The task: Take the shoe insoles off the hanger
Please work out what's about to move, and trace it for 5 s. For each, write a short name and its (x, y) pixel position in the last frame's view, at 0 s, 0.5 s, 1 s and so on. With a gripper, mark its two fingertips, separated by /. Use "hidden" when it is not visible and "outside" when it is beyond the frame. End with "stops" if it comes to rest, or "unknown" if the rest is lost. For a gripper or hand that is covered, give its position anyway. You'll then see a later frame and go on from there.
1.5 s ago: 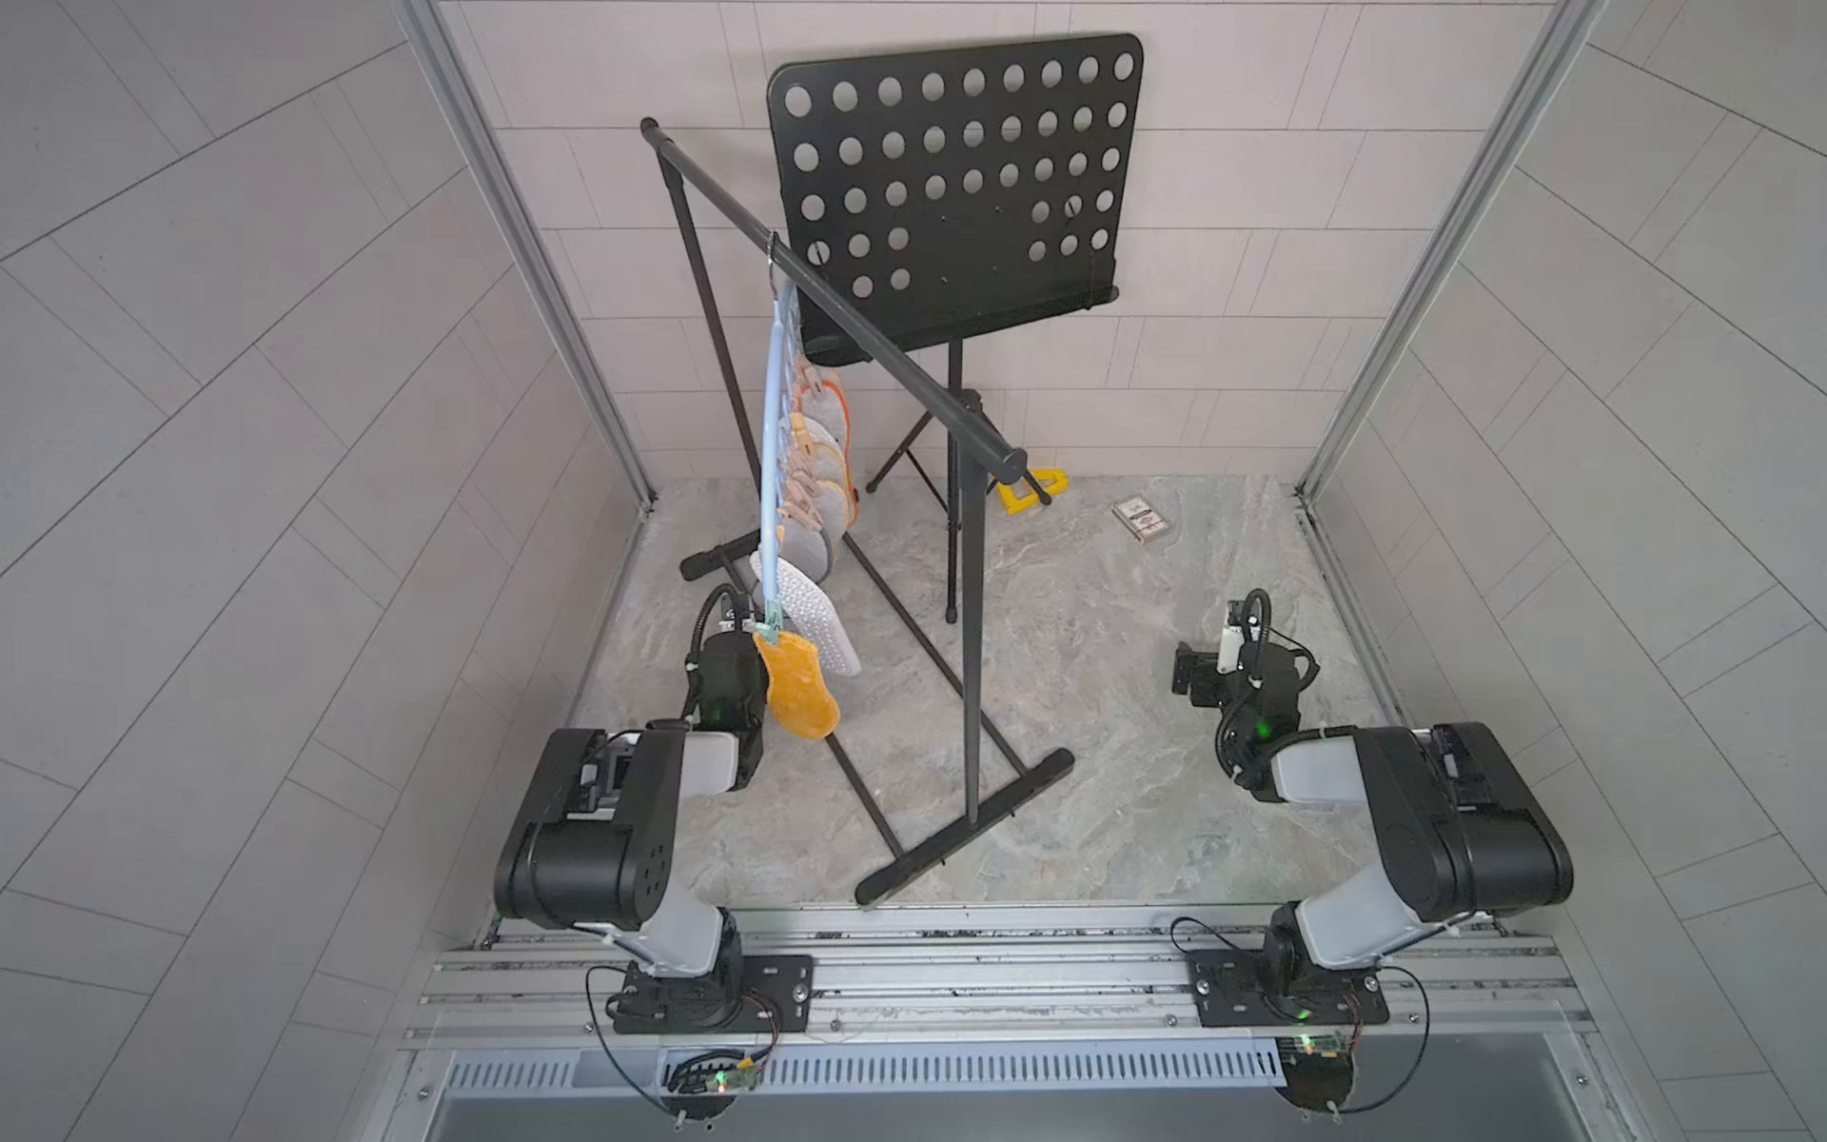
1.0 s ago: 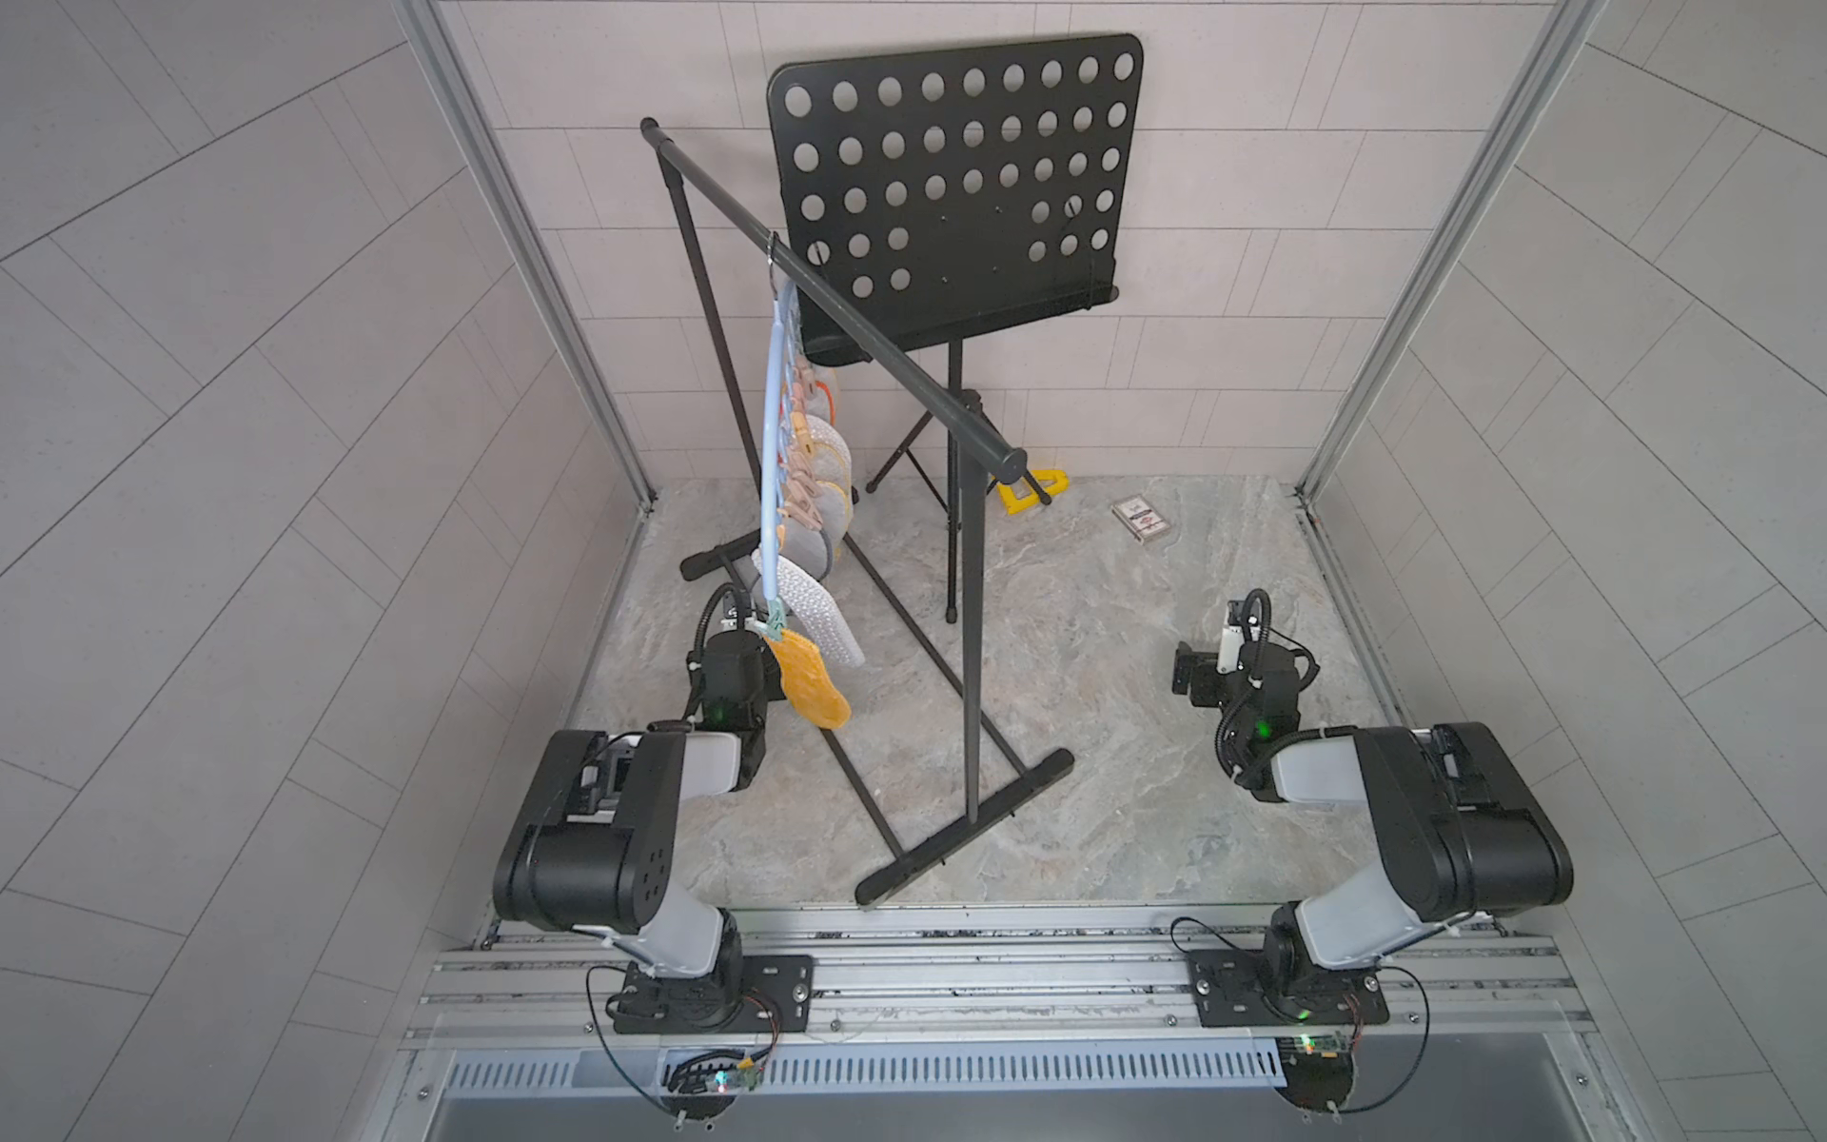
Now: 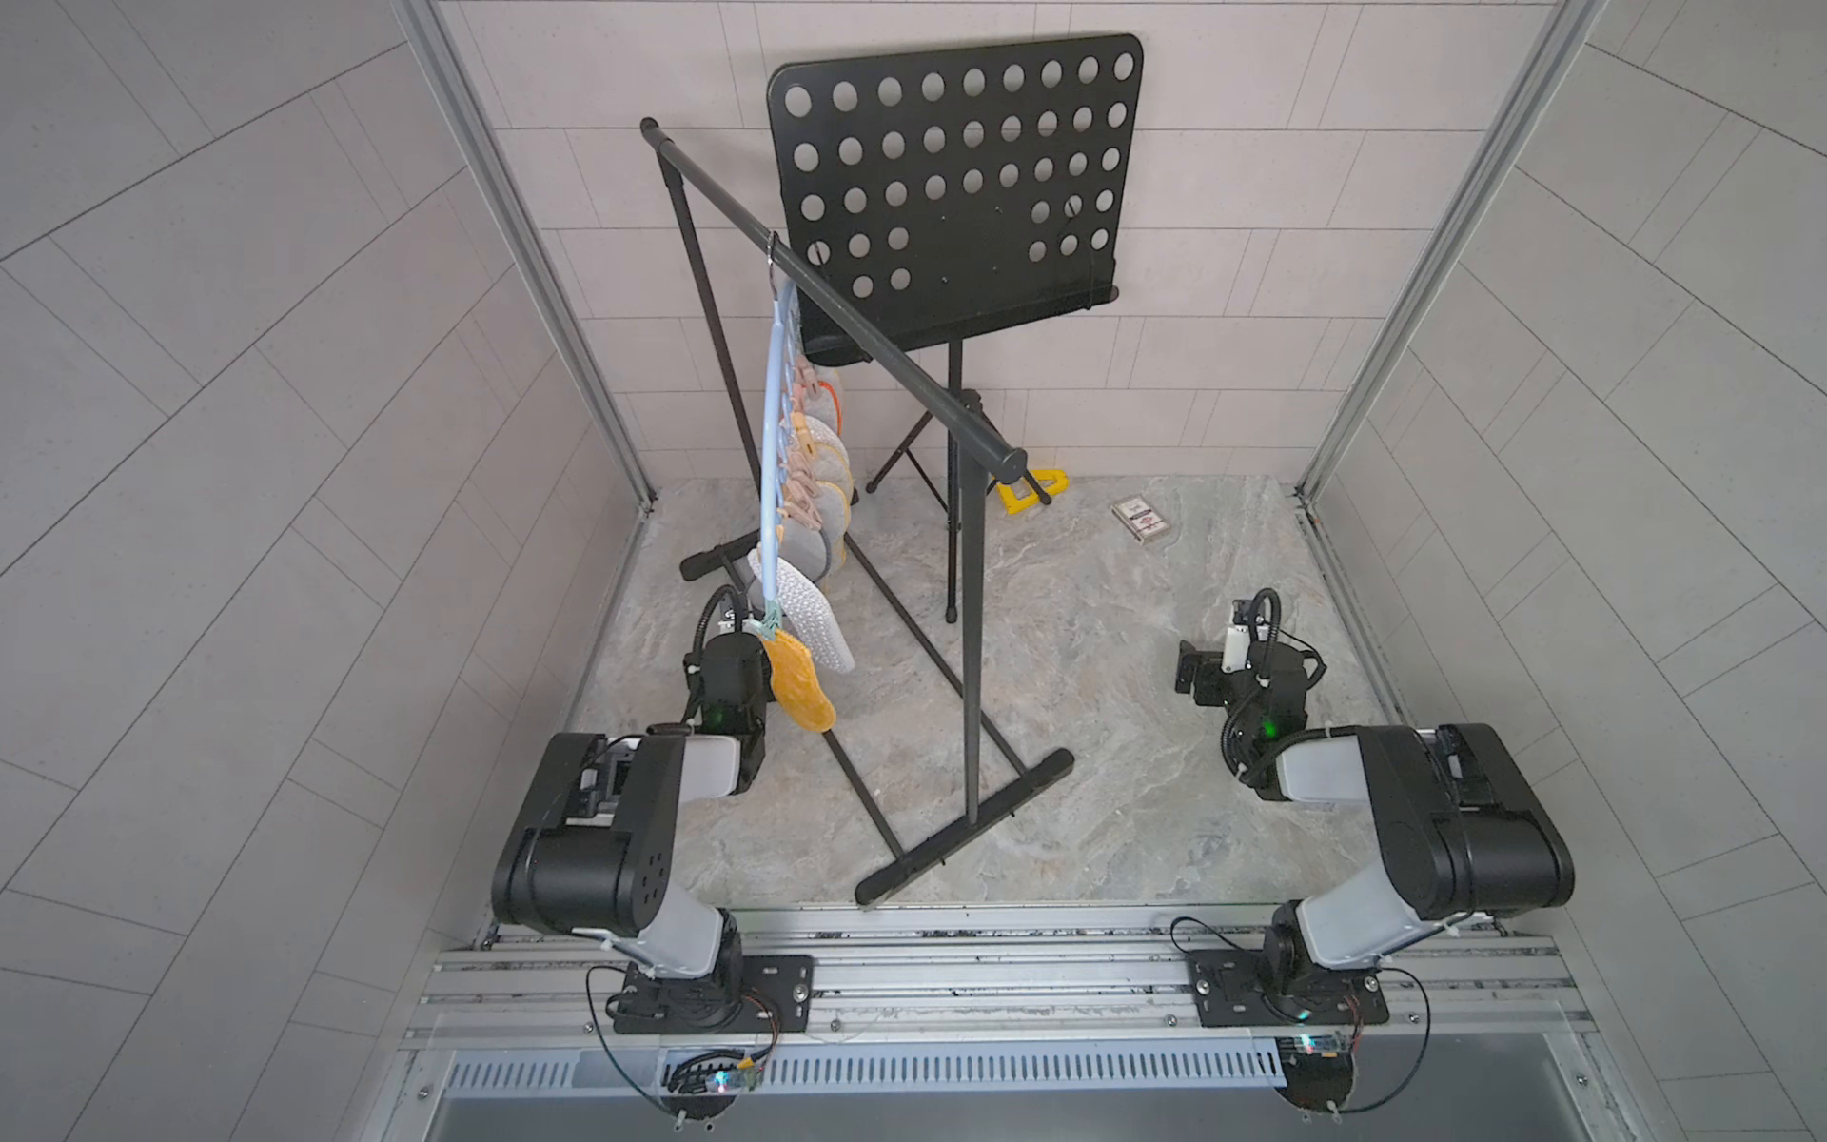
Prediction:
black clothes rack: (868, 542) (868, 542) (868, 542) (868, 542) (868, 542) (879, 522) (895, 495) (902, 498) (909, 499) (916, 513) (928, 511)
light blue clip hanger: (779, 431) (779, 431) (779, 431) (779, 431) (779, 431) (810, 426) (857, 420) (890, 426) (923, 438) (949, 440) (922, 440)
orange insole: (796, 679) (796, 682) (796, 684) (810, 683) (804, 684) (854, 671) (937, 651) (996, 662) (1031, 685) (1090, 661) (1036, 665)
white insole with black underside: (808, 611) (810, 612) (813, 613) (821, 611) (818, 611) (847, 595) (899, 579) (945, 605) (980, 624) (1022, 612) (988, 614)
grey insole: (799, 554) (805, 556) (811, 559) (824, 565) (821, 563) (839, 562) (873, 568) (906, 593) (935, 607) (977, 604) (945, 608)
left gripper: (725, 622)/(759, 622) (732, 676)/(740, 655) (739, 729)/(721, 687) (742, 773)/(718, 709) (742, 786)/(723, 717) (743, 790)/(728, 718) (746, 788)/(731, 717) (749, 787)/(734, 717) (750, 782)/(734, 719) (751, 753)/(731, 700) (762, 674)/(745, 625)
right gripper: (1179, 688)/(1182, 642) (1156, 695)/(1178, 659) (1134, 702)/(1175, 676) (1066, 721)/(1110, 680) (986, 702)/(1021, 684) (1015, 647)/(1040, 640) (1099, 580)/(1117, 574) (1120, 549)/(1138, 541) (1145, 514)/(1157, 500) stops

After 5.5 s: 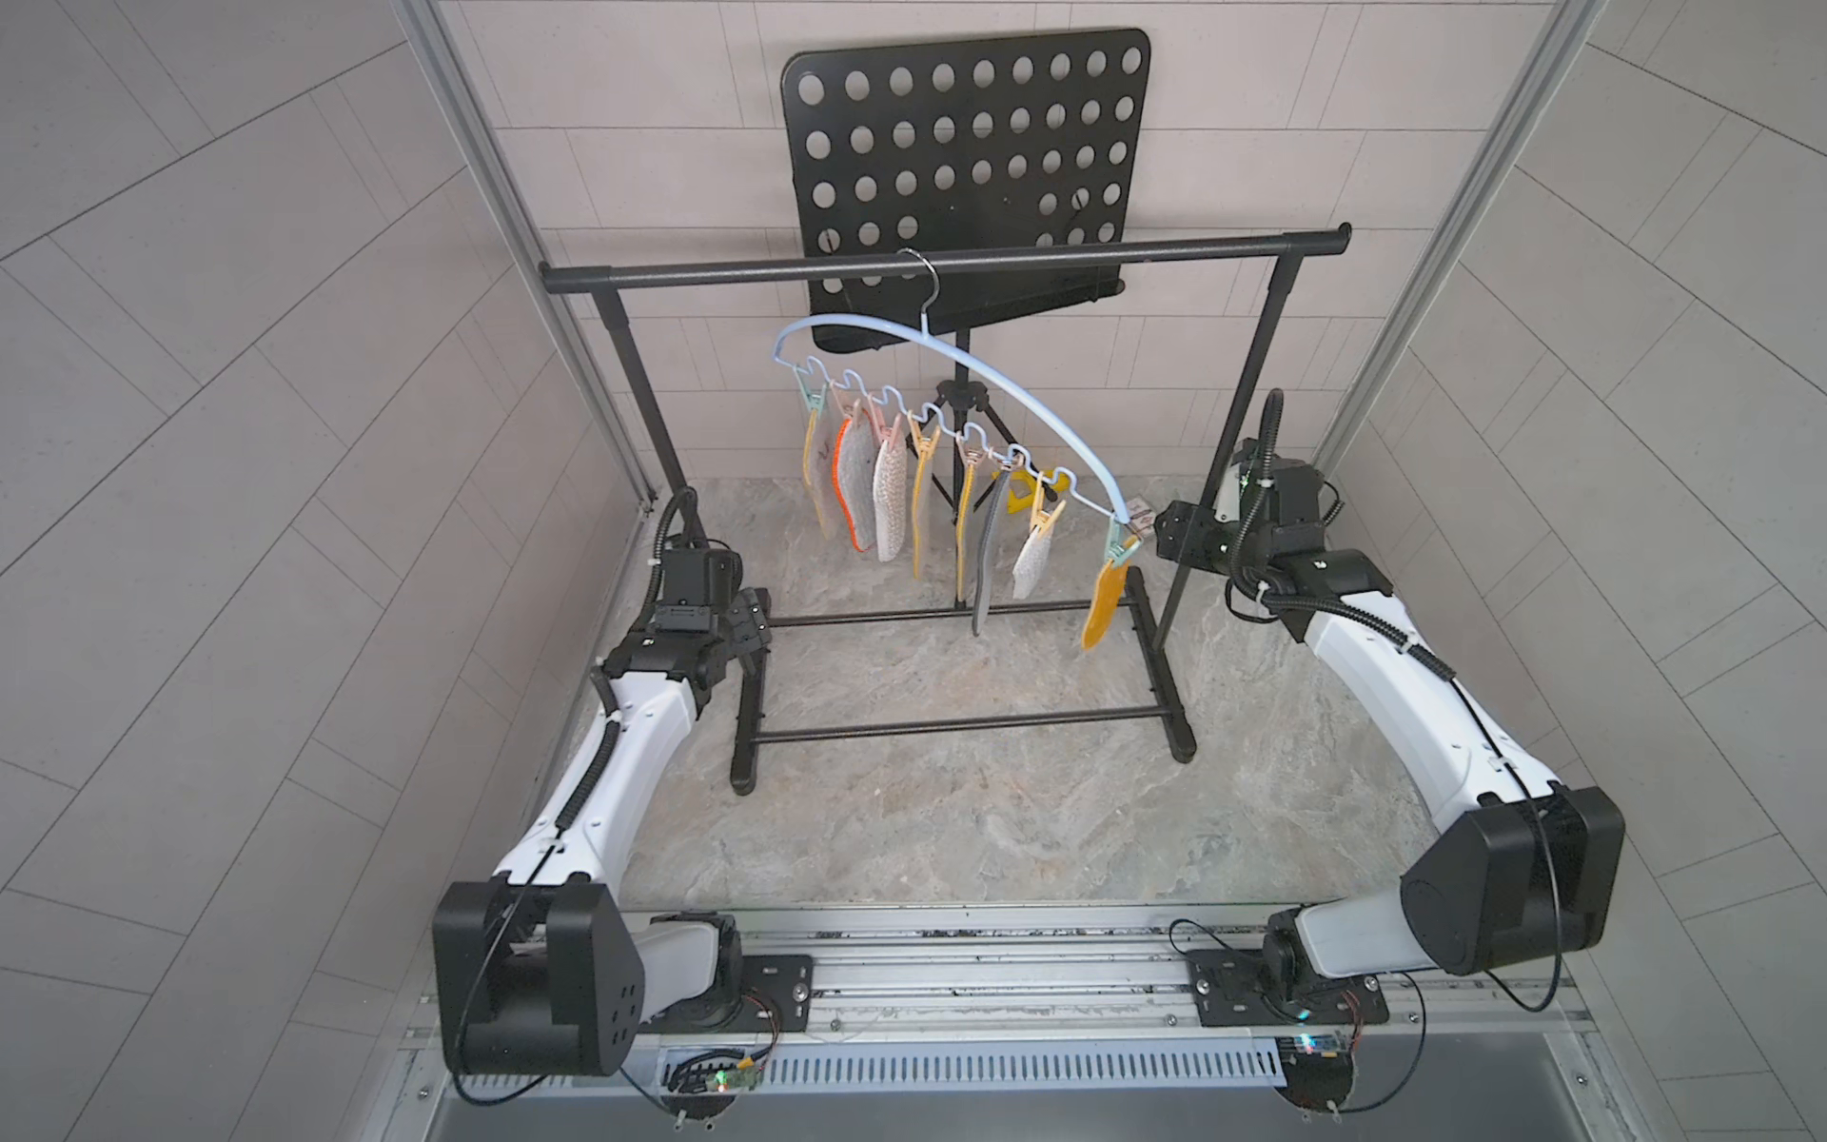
orange insole: (1108, 597) (1052, 675) (1061, 674) (1049, 686) (1075, 647) (1066, 643) (1042, 678) (1013, 701) (1011, 718) (1016, 731) (1014, 733)
white insole with black underside: (1036, 557) (1001, 615) (1001, 614) (987, 626) (1020, 591) (1010, 601) stops
grey insole: (991, 562) (959, 607) (961, 600) (934, 612) (976, 585) (962, 598) (951, 603) (957, 597) (970, 605) (964, 600) (953, 600)
left gripper: (768, 634)/(762, 597) (782, 685)/(768, 638) (795, 741)/(795, 701) (809, 727)/(832, 687) (823, 731)/(847, 700) (835, 736)/(856, 708) (839, 735)/(858, 709) (849, 727)/(866, 699) (945, 636)/(962, 610) (1033, 660)/(1047, 640) (1067, 664)/(1081, 644)
right gripper: (1156, 522)/(1170, 505) (1156, 570)/(1176, 544) (1157, 657)/(1182, 625) (1139, 735)/(1174, 711) (1083, 698)/(1120, 662) (1067, 672)/(1101, 628) (1052, 684)/(1078, 651) (1033, 695)/(1047, 684) (1034, 709)/(1039, 700) stops

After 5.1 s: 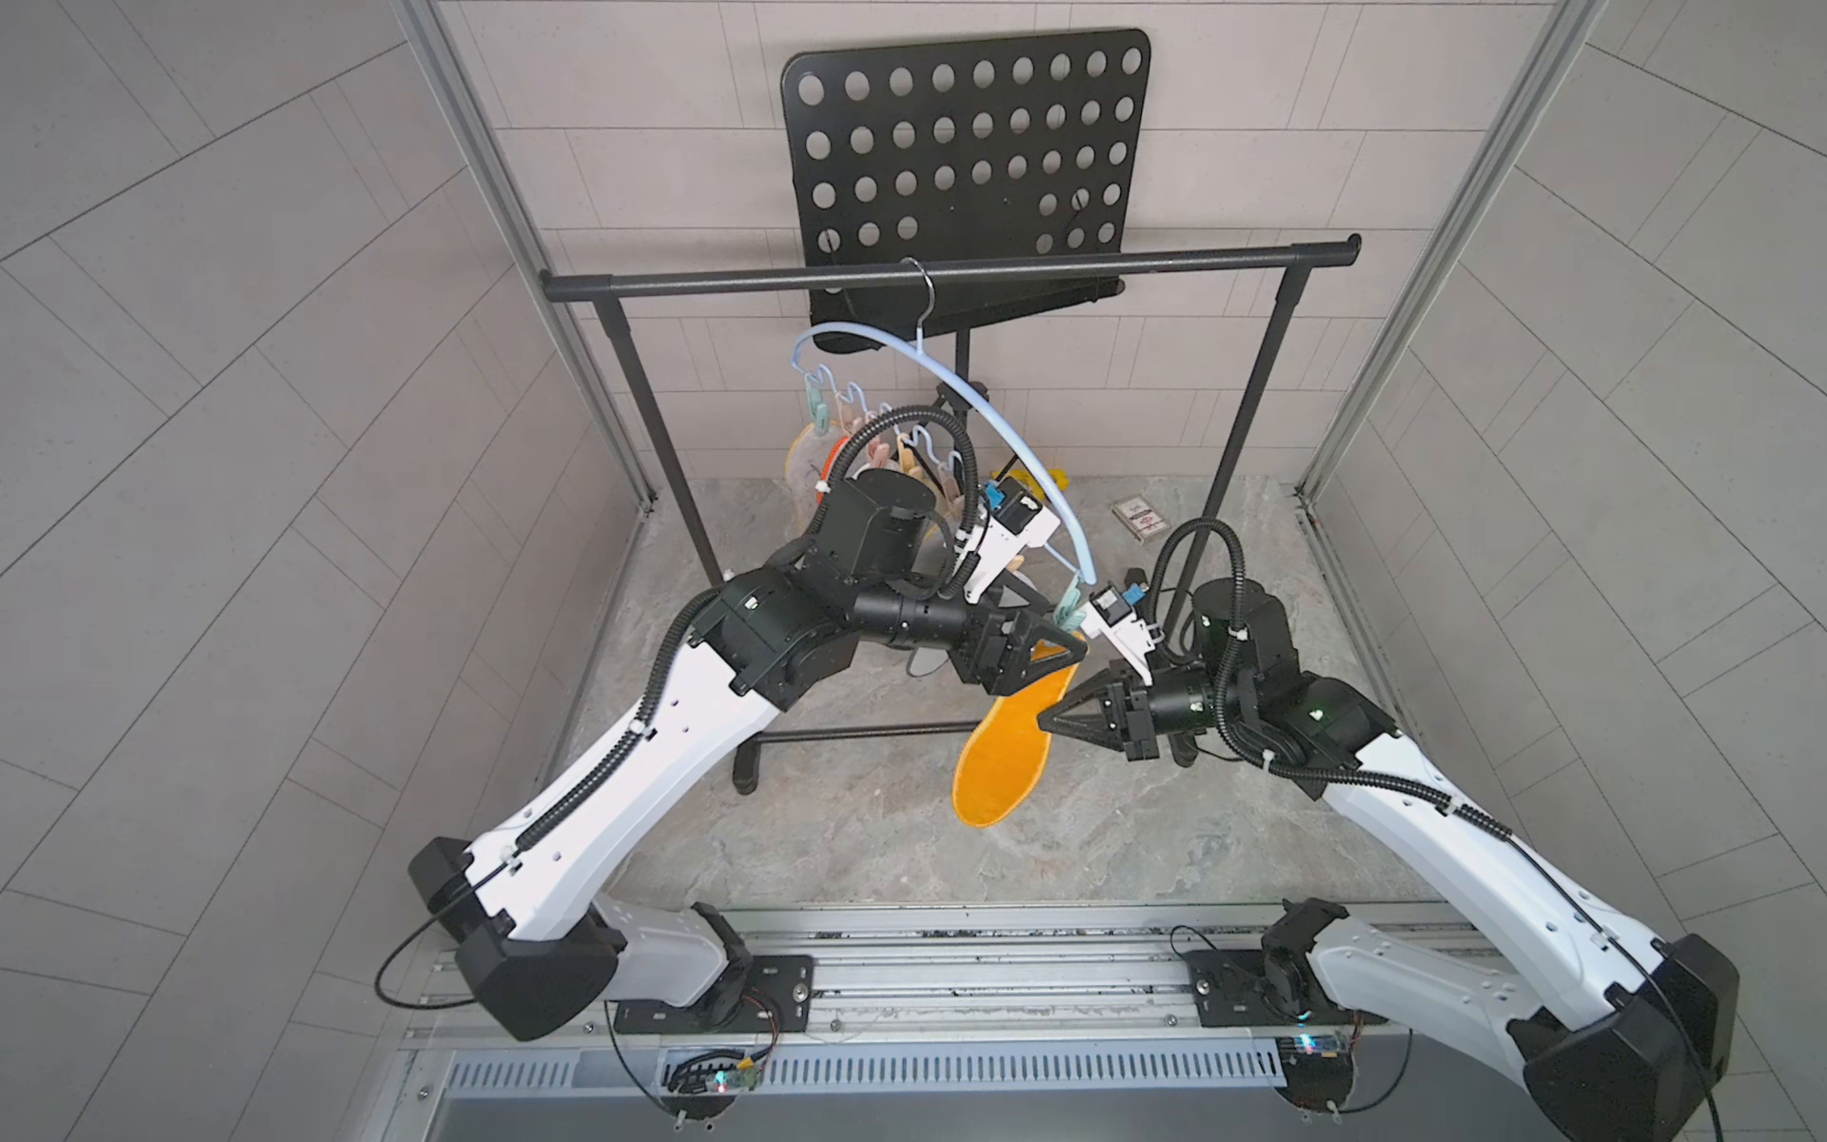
orange insole: (1013, 734) (1013, 737) (1020, 757) (1034, 827) (919, 812) (835, 817) (795, 823) stops
left gripper: (1073, 665)/(1088, 645) (1079, 631)/(1088, 616) (1079, 611)/(1082, 602) (1079, 599)/(1082, 591) (1082, 596)/(1085, 588) (1079, 594)/(1082, 586) (1076, 597)/(1078, 588) (1071, 597)/(1074, 589) (1062, 600)/(1065, 592) (1046, 618)/(1052, 607) (969, 706)/(990, 677)
right gripper: (1039, 722)/(1042, 714) (1039, 726)/(1042, 717) (1044, 750)/(1046, 741) (1051, 824)/(1054, 815) (934, 812)/(937, 803) (853, 819)/(856, 811) (830, 819)/(836, 806) (913, 815)/(928, 798) (1046, 812)/(1063, 794) (1120, 813)/(1143, 793) (1121, 812)/(1147, 792)

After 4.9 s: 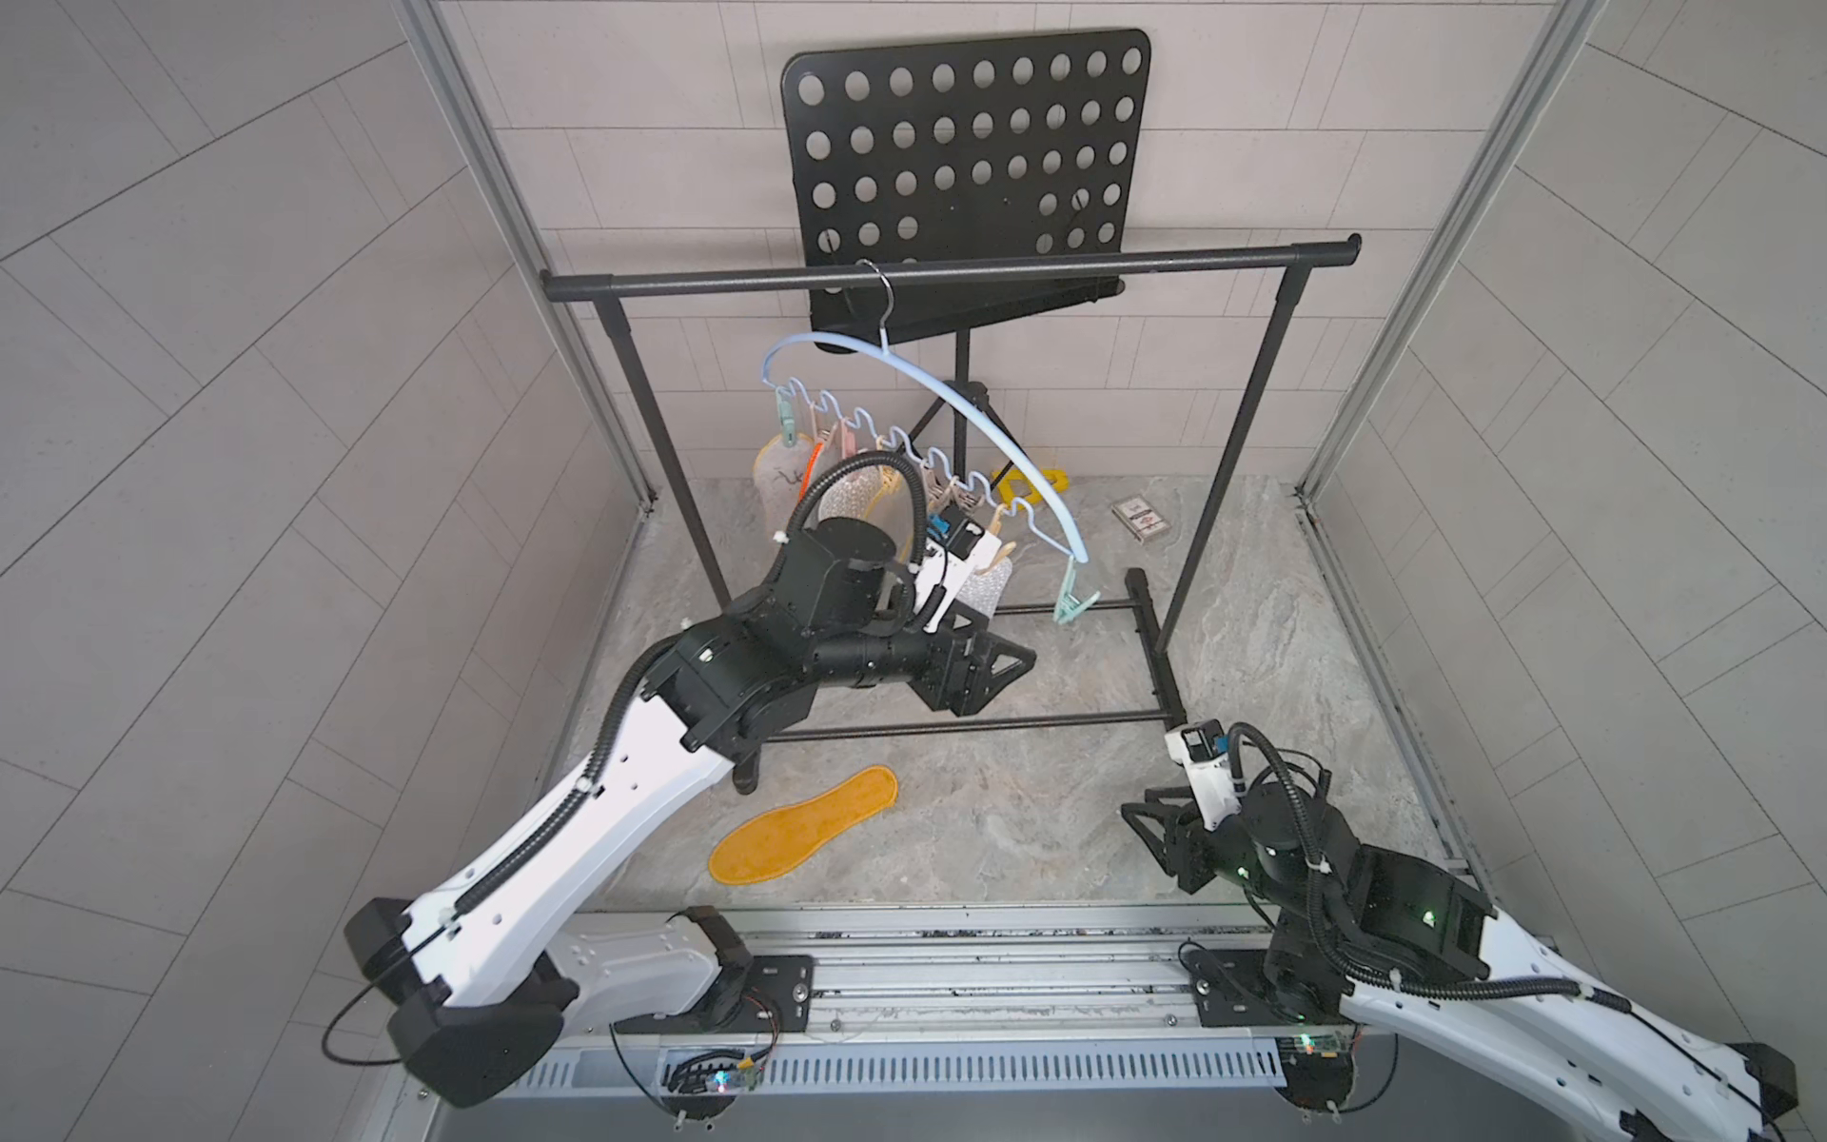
white insole with black underside: (979, 600) (991, 614) (968, 594) (982, 613) (981, 613) (968, 622) (951, 649) (939, 652) (949, 666) (969, 682) (976, 692)
left gripper: (1019, 677)/(1036, 654) (833, 788)/(862, 739) (788, 825)/(808, 768) (804, 811)/(823, 759) (815, 811)/(833, 765) (819, 817)/(839, 771) (819, 817)/(839, 771) (822, 817)/(839, 771) (863, 766)/(885, 723) (920, 672)/(945, 629) (922, 635)/(948, 598)
right gripper: (1122, 811)/(1148, 791) (1119, 814)/(1145, 794) (1116, 814)/(1142, 794) (1086, 778)/(1116, 751) (1041, 698)/(1074, 665) (985, 614)/(1014, 580) (961, 654)/(983, 622) (952, 646)/(958, 633) (962, 657)/(965, 649) (985, 677)/(988, 668) (993, 686)/(996, 678)

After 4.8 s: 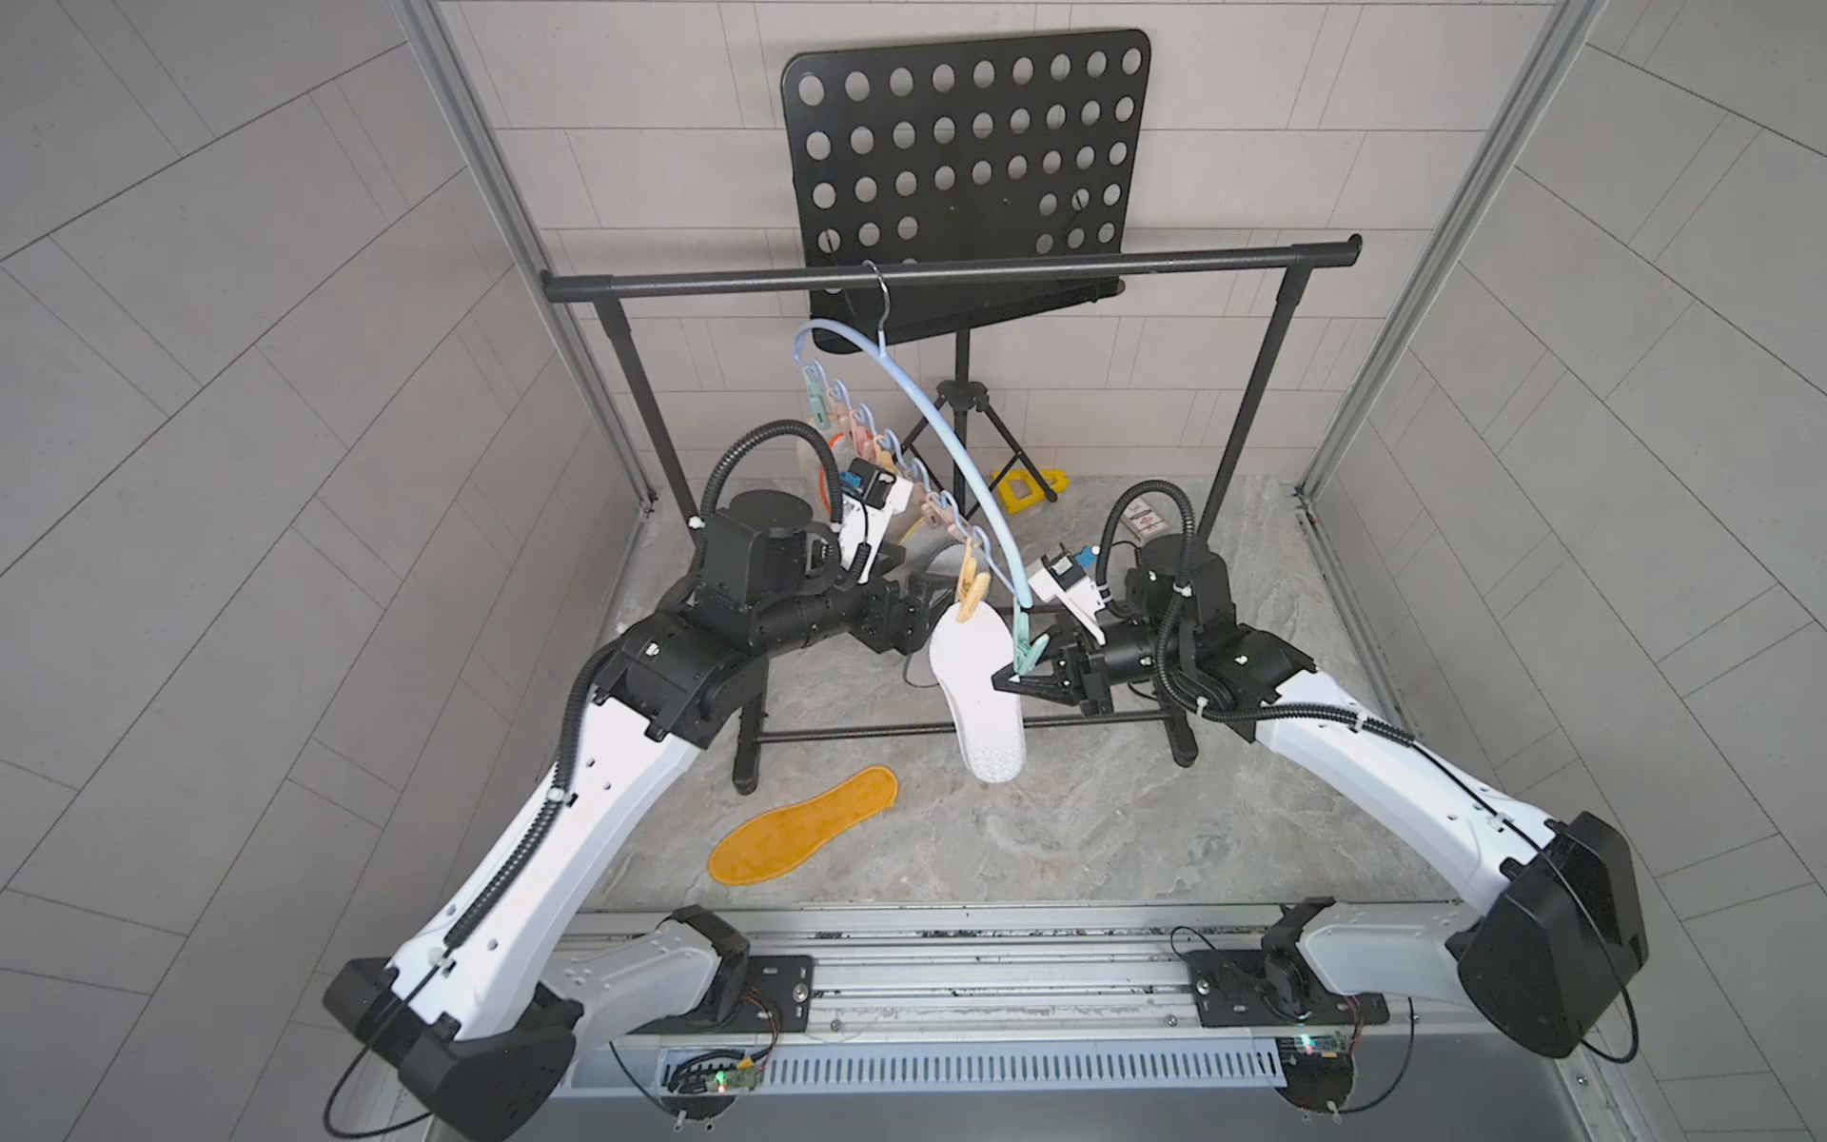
white insole with black underside: (976, 691) (976, 693) (976, 696) (976, 697) (993, 730) (1014, 771) (976, 797) (928, 811) stops
left gripper: (925, 631)/(951, 591) (918, 640)/(943, 608) (953, 633)/(976, 609) (971, 606)/(985, 590) (973, 586)/(983, 574) (973, 569)/(980, 560) stops
right gripper: (993, 685)/(996, 677) (993, 688)/(996, 679) (991, 688)/(994, 679) (988, 688)/(991, 679) (982, 725)/(985, 717) (976, 772)/(979, 764) (926, 801)/(930, 793) (876, 811)/(882, 803) (865, 821)/(893, 779) (888, 829)/(921, 764) (1009, 805)/(1042, 757)

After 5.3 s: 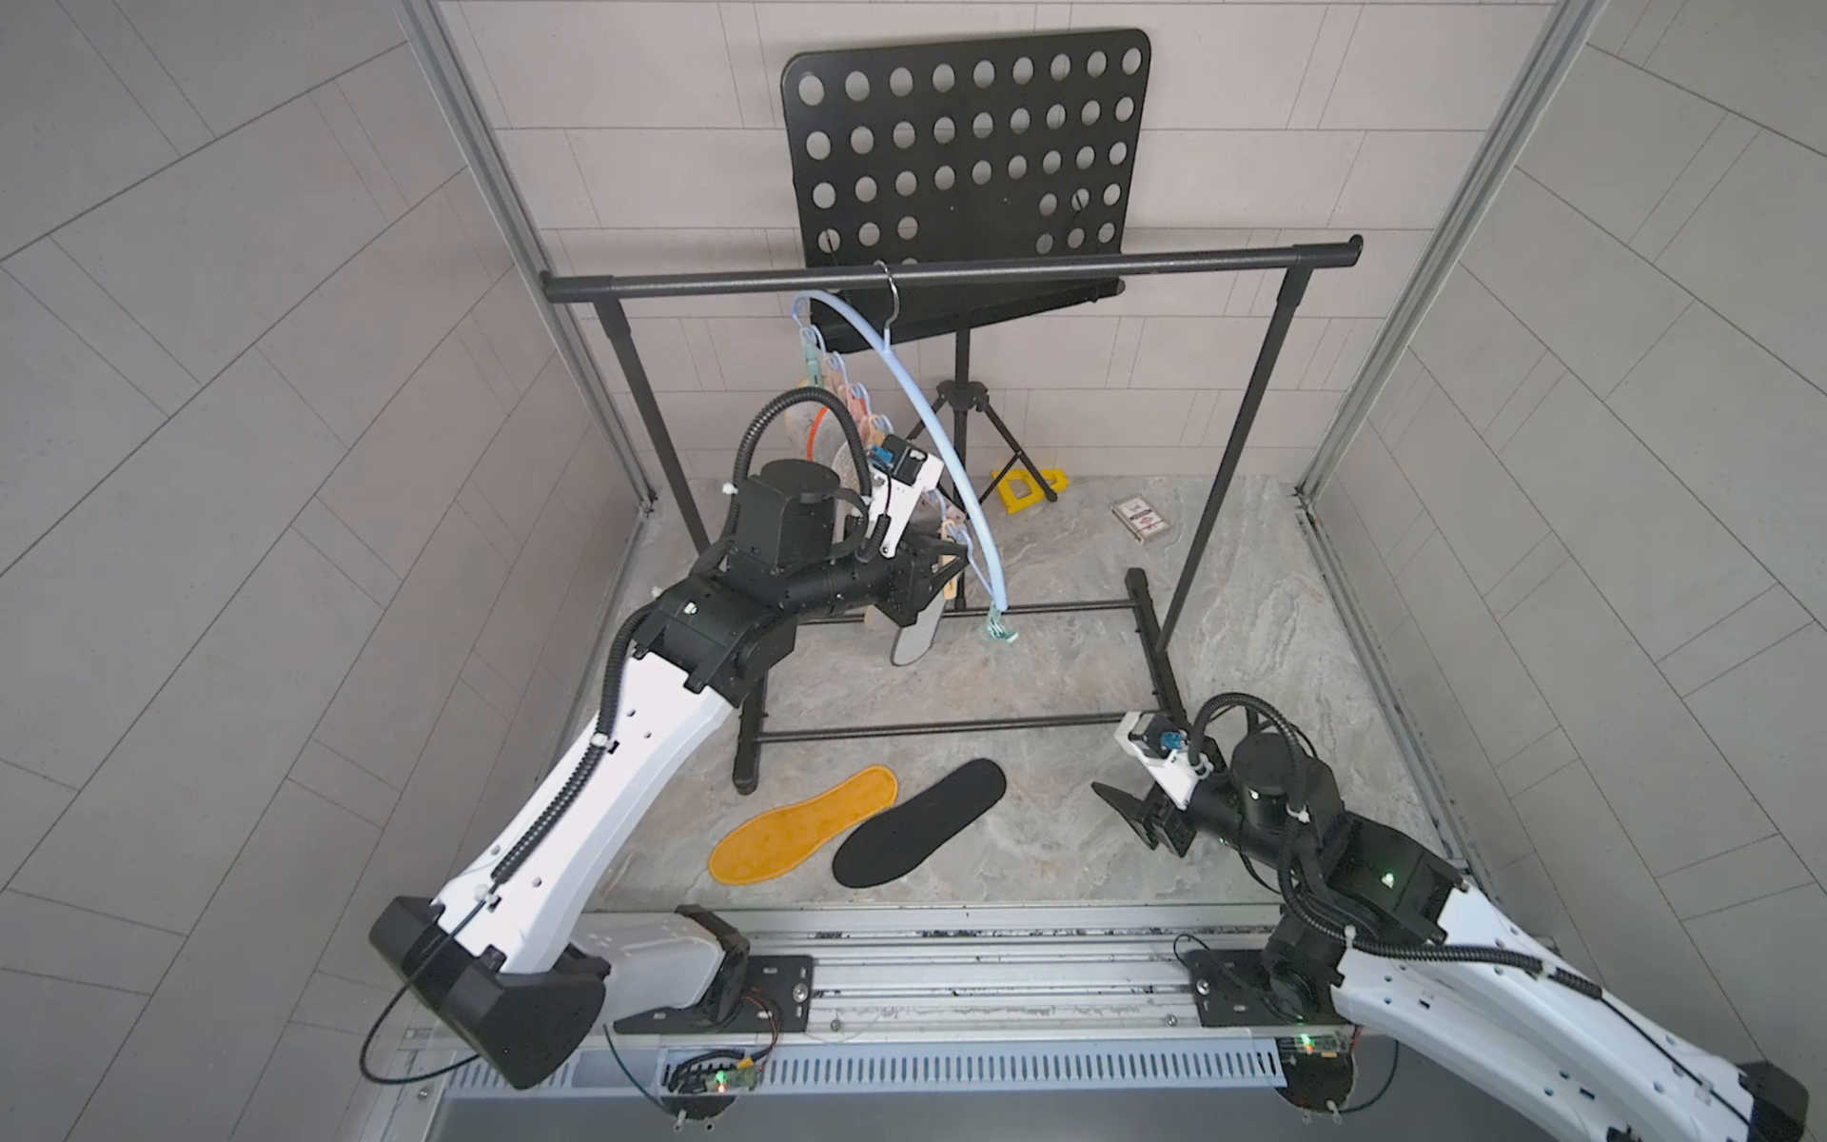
grey insole: (925, 591) (905, 594) (932, 590) (958, 614) (954, 588) (960, 607) (951, 595) (936, 607) (926, 617) (908, 612) (905, 625)
left gripper: (965, 560)/(971, 551) (959, 568)/(968, 551) (955, 625)/(974, 598) (891, 742)/(916, 706) (836, 799)/(860, 753) stops
right gripper: (1093, 785)/(1131, 751) (1105, 791)/(1142, 754) (1105, 791)/(1142, 754) (1105, 791)/(1142, 754) (1105, 791)/(1142, 754) (1099, 783)/(1137, 748) (1033, 667)/(1069, 632) (974, 591)/(1007, 557) (948, 592)/(973, 566) (929, 603)/(945, 587) (918, 608)/(926, 598)

